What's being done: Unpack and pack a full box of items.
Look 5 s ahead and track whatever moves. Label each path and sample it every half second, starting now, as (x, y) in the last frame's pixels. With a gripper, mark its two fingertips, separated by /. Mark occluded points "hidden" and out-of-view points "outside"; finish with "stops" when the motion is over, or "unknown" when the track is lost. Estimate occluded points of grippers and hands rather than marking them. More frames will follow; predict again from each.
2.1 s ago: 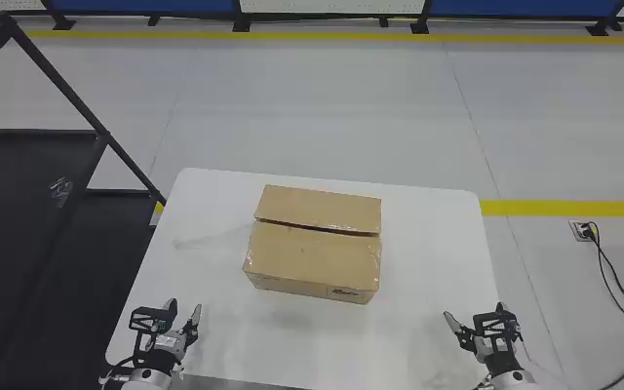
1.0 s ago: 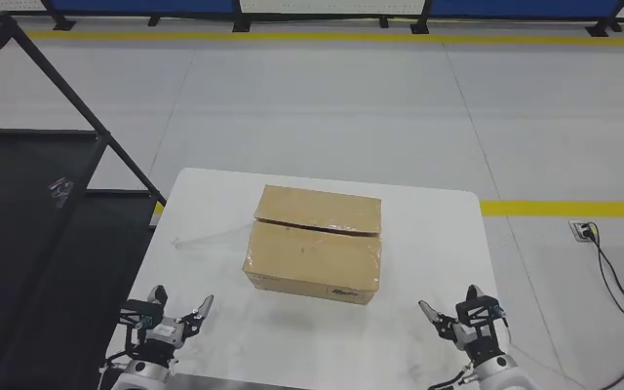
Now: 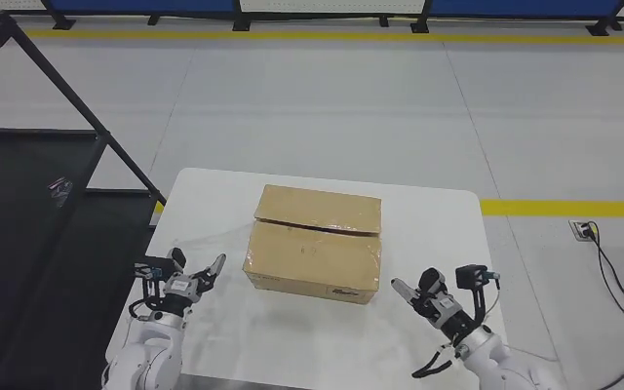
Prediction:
brown cardboard box: (313, 244) (317, 244) (320, 244) (320, 244) (320, 244) (320, 245) (318, 251) (318, 257) (318, 263) stops
robot's left gripper: (172, 251)/(225, 256) (201, 247)/(251, 258) (209, 247)/(259, 260) (179, 253)/(230, 261) (170, 257)/(222, 264) (173, 253)/(225, 261) (176, 251)/(227, 267) (199, 264)/(247, 297) (217, 272)/(261, 310) stops
robot's right gripper: (391, 283)/(427, 274) (392, 281)/(422, 272) (392, 270)/(407, 265) (382, 245)/(396, 243) (381, 236)/(389, 235) (404, 261)/(388, 245) (387, 332)/(375, 283) (362, 357)/(366, 307) (361, 296)/(363, 275) (370, 278)/(366, 265) (365, 238)/(361, 252)

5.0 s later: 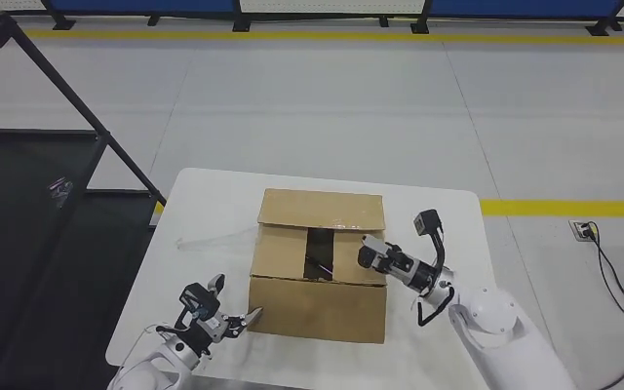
brown cardboard box: (318, 263) (318, 263) (318, 261) (319, 244) stops
robot's left gripper: (217, 273)/(263, 310) (213, 273)/(260, 308) (215, 274)/(261, 308) (214, 275)/(259, 309) (217, 276)/(261, 311) (216, 279)/(261, 314) (214, 283)/(258, 317) (191, 273)/(241, 307) (182, 275)/(233, 308) (188, 272)/(239, 307) (193, 265)/(246, 298)
robot's right gripper: (365, 238)/(361, 252) (361, 214)/(364, 238) (356, 173)/(356, 202) (348, 143)/(359, 172) (347, 146)/(358, 175) (365, 135)/(372, 171) (363, 141)/(371, 178) (320, 159)/(327, 182) (293, 208)/(316, 223) (287, 200)/(303, 225) (266, 186)/(279, 213)

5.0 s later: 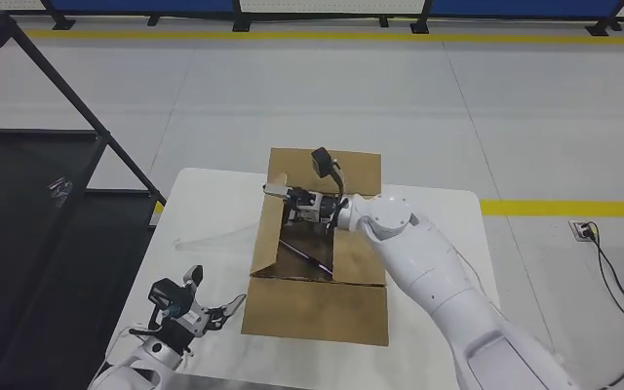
robot's left gripper: (193, 265)/(246, 298) (181, 255)/(237, 277) (165, 247)/(223, 268) (150, 244)/(208, 258) (155, 249)/(209, 263) (159, 244)/(212, 262) (150, 236)/(209, 258) (180, 231)/(236, 271) (191, 231)/(245, 273) (237, 216)/(284, 253) (271, 223)/(313, 251)
robot's right gripper: (266, 186)/(279, 213) (229, 180)/(250, 207) (214, 196)/(238, 222) (212, 199)/(235, 224) (260, 170)/(262, 190) (307, 162)/(299, 179) (308, 174)/(298, 180) (354, 203)/(333, 184) (369, 205)/(343, 184) (374, 215)/(348, 187) (386, 233)/(359, 205)

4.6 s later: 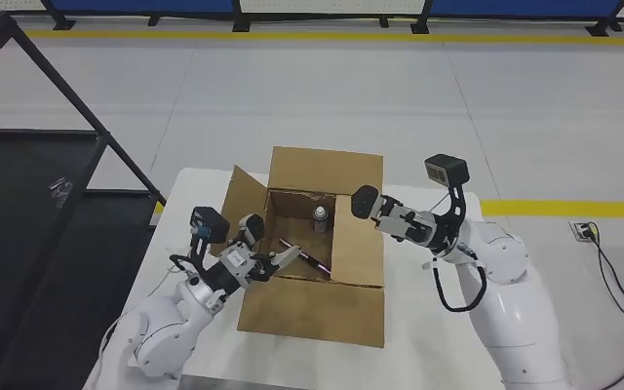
robot's left gripper: (256, 218)/(301, 251) (271, 223)/(313, 251) (281, 229)/(321, 255) (303, 241)/(338, 260) (326, 244)/(357, 253) (335, 247)/(360, 252) (346, 235)/(368, 245) (373, 229)/(403, 242) (399, 238)/(435, 247) (403, 244)/(441, 247) (389, 205)/(412, 202)
robot's right gripper: (381, 225)/(353, 196) (386, 233)/(359, 205) (410, 239)/(377, 206) (453, 230)/(414, 199) (466, 228)/(426, 197) (471, 230)/(430, 198) (476, 227)/(433, 194) (550, 224)/(494, 183) (574, 224)/(521, 187) (574, 224)/(521, 187) (535, 213)/(498, 176)

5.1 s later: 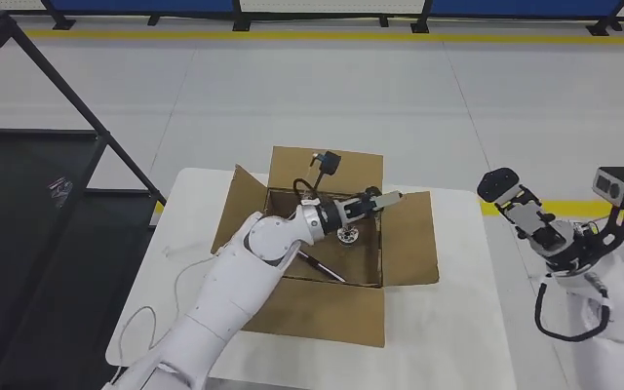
round silver metal part: (347, 234) (347, 234) (347, 234) hidden hidden (347, 234) (347, 234) (340, 230) (344, 225) (369, 223) (404, 233)
robot's left gripper: (379, 197)/(400, 195) (274, 191)/(275, 196) (235, 206)/(233, 211) (208, 206)/(194, 198) (206, 209)/(190, 201) stops
robot's right gripper: (514, 211)/(487, 174) (367, 243)/(386, 200) (334, 257)/(356, 210) (304, 265)/(340, 221) (315, 252)/(354, 222) (322, 247)/(363, 223) (325, 246)/(363, 226) (329, 236)/(345, 226) (324, 234)/(340, 222) (373, 212)/(395, 204) (445, 215)/(469, 217)

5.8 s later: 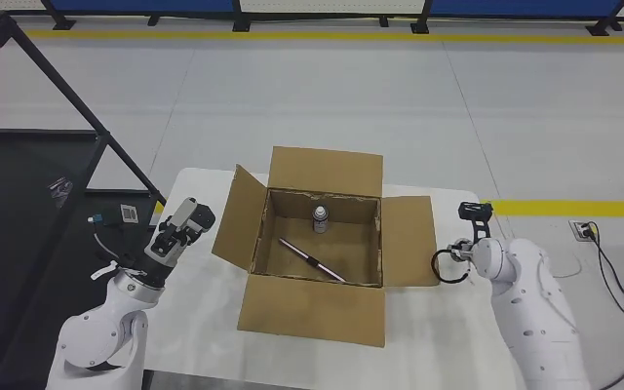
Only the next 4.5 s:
small bottle with white cap: (320, 219) (320, 219) (320, 219) (320, 219) (320, 219) (320, 219) (320, 219) (320, 219) (314, 215) (309, 212)
robot's right gripper: (451, 248)/(473, 251) (440, 251)/(472, 257) (454, 216)/(515, 228) (395, 194)/(463, 184) (316, 236)/(364, 211) (295, 238)/(342, 220) (302, 225)/(331, 217) (297, 221)/(335, 215) (309, 217)/(321, 215) (299, 210)/(310, 208)

